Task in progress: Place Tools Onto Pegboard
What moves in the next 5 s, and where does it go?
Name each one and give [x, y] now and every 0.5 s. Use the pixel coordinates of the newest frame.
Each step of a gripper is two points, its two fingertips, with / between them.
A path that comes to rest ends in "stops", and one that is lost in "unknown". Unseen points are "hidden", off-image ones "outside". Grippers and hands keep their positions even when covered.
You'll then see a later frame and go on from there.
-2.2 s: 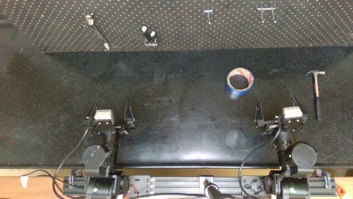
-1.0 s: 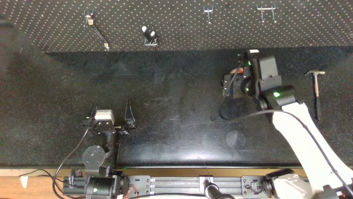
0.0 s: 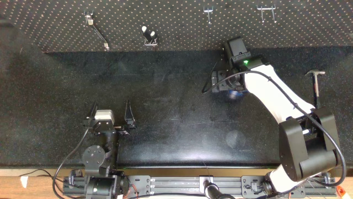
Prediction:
blue tape roll: [239, 82] [239, 82] hidden hidden [220, 25] [212, 25] [209, 21] stops
right gripper: [219, 86]/[239, 83] [224, 81]/[229, 80] [218, 71]/[222, 70] [212, 55]/[216, 54] [206, 40]/[210, 38] [197, 35]/[201, 34] [194, 32]/[198, 31] [193, 31]/[197, 30] [192, 31]/[199, 29] [192, 35]/[204, 31] [199, 48]/[214, 44]

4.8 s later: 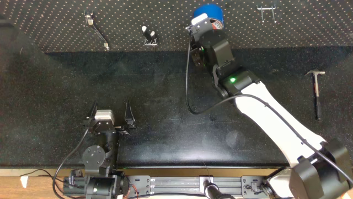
right gripper: [192, 39]/[207, 35] [209, 60]/[225, 56] [225, 81]/[242, 76] [253, 104]/[272, 101] [286, 112]/[305, 115] [298, 107]/[316, 110] [307, 107]/[323, 108] [309, 106]/[325, 106] [307, 104]/[324, 104] [307, 104]/[323, 103] [312, 103]/[320, 102]

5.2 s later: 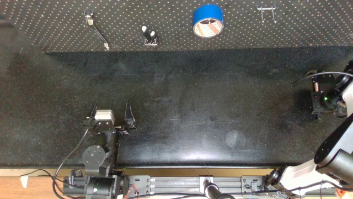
claw hammer with black handle: [317, 93] [315, 93] [314, 93] [314, 88] [319, 74] [299, 60] [278, 49] [273, 42] [270, 40] [267, 30] [265, 23]
right gripper: [314, 102]/[319, 102] [314, 102]/[319, 102] [313, 102]/[318, 102] [313, 98]/[318, 98] [315, 87]/[320, 88] [295, 75]/[301, 75] [277, 63]/[282, 62] [272, 55]/[277, 54] [270, 53]/[275, 51] [267, 51]/[276, 49] [262, 54]/[280, 50]

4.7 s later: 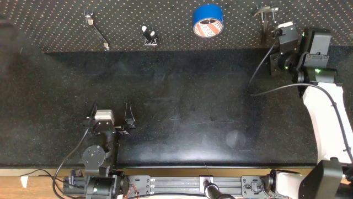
right gripper: [265, 51]/[277, 48] [260, 57]/[282, 51] [257, 67]/[285, 60] [254, 91]/[284, 81] [250, 100]/[280, 89] [245, 104]/[274, 93] [246, 104]/[276, 95] [254, 100]/[285, 96] stops

